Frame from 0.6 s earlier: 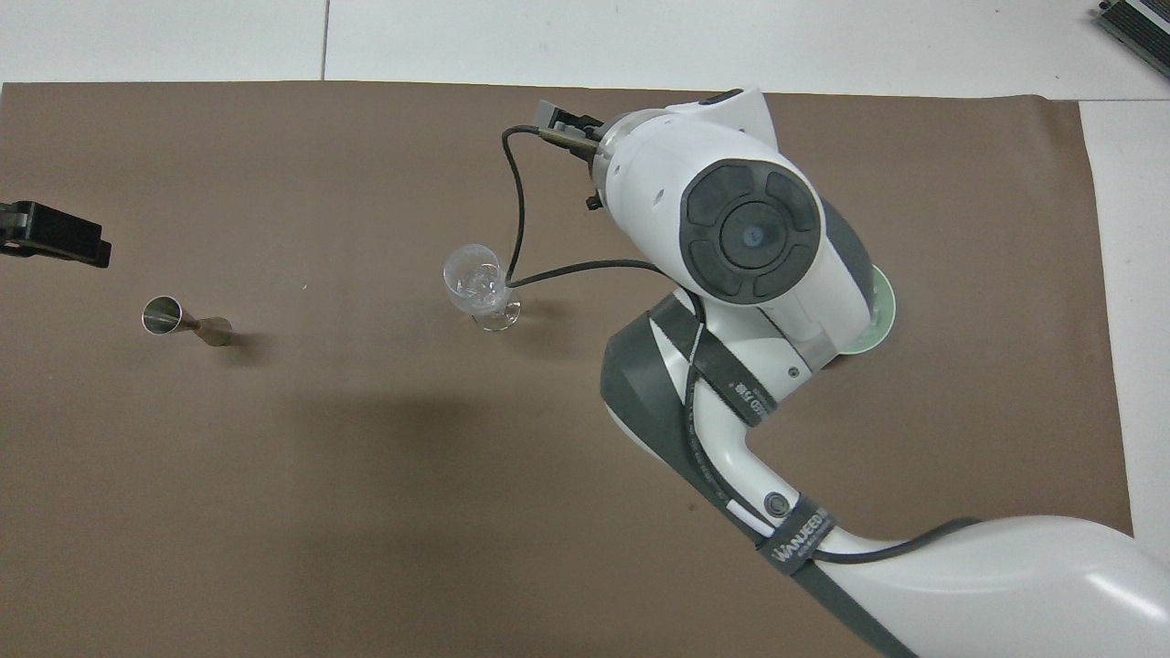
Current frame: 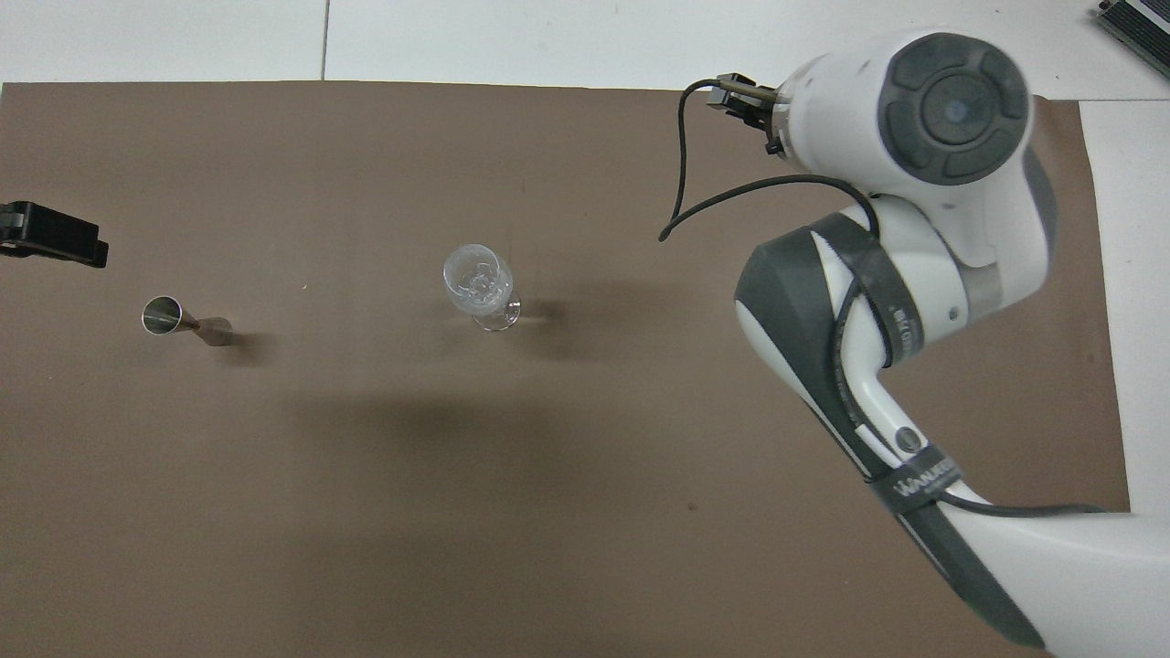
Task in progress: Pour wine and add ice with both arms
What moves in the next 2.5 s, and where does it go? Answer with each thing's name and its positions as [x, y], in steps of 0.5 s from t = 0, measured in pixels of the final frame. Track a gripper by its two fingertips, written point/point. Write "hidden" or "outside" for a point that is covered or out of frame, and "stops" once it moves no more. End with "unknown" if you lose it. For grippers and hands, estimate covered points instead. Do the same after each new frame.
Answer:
robot's right gripper: [823, 137]/[744, 106] [1000, 172]/[903, 141] [1151, 258]/[1034, 237] outside/[1117, 289] outside/[1103, 309] outside/[1077, 317]

